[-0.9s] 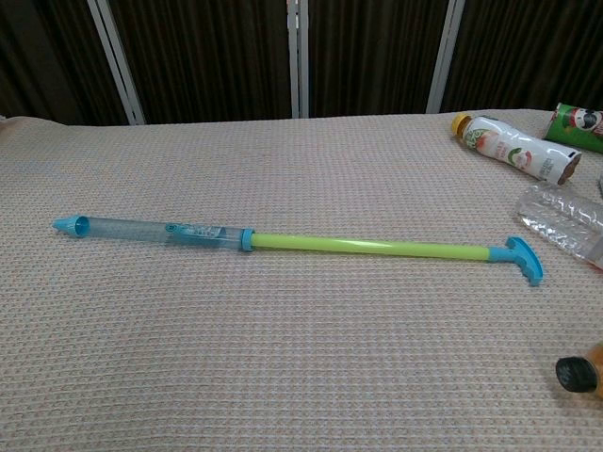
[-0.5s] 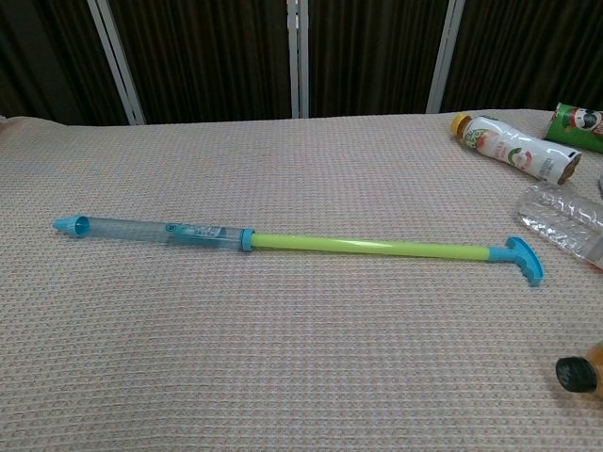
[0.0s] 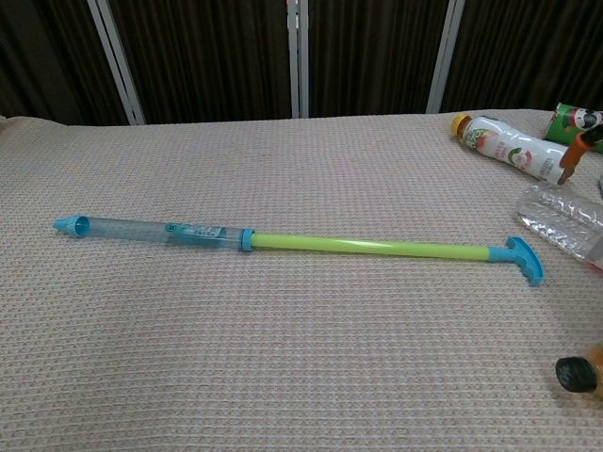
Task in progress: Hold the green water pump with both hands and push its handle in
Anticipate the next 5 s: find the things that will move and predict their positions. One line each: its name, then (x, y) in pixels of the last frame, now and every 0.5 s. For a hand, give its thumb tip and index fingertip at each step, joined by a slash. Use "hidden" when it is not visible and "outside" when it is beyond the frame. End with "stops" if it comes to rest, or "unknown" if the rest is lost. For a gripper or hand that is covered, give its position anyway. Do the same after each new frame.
green and blue water pump: (298, 242) (298, 242) (298, 242) (298, 242) (294, 242) (294, 241) (296, 239) (294, 237) (292, 231) (291, 220) (293, 210)
left robot hand: outside outside outside outside outside (35, 227)/(71, 168) (89, 240)/(108, 204) (99, 237)/(112, 217) (103, 234)/(115, 214) (119, 225)/(129, 205) (159, 219)/(166, 198)
right robot hand: (601, 193)/(563, 167) (510, 239)/(492, 218) (486, 257)/(476, 238) (489, 262)/(481, 245) (487, 261)/(481, 245) (488, 253)/(482, 237) (491, 248)/(484, 233) (488, 246)/(482, 231) (485, 244)/(479, 228) (467, 236)/(462, 220) (430, 227)/(426, 209)

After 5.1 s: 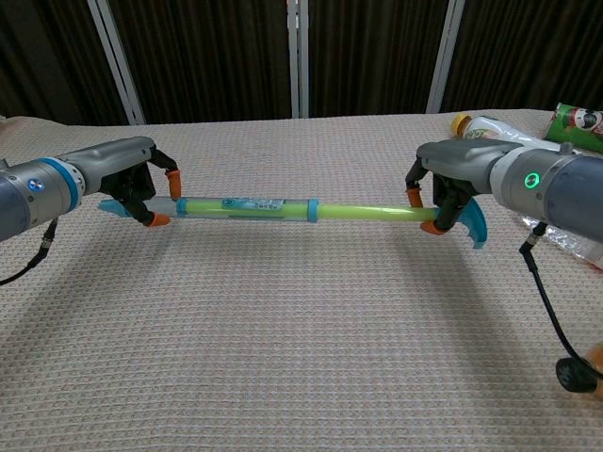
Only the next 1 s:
left robot hand: (169, 220)/(176, 199) (197, 223)/(204, 201) (188, 223)/(203, 194)
right robot hand: (422, 226)/(417, 208) (392, 220)/(389, 203) (399, 236)/(376, 183)

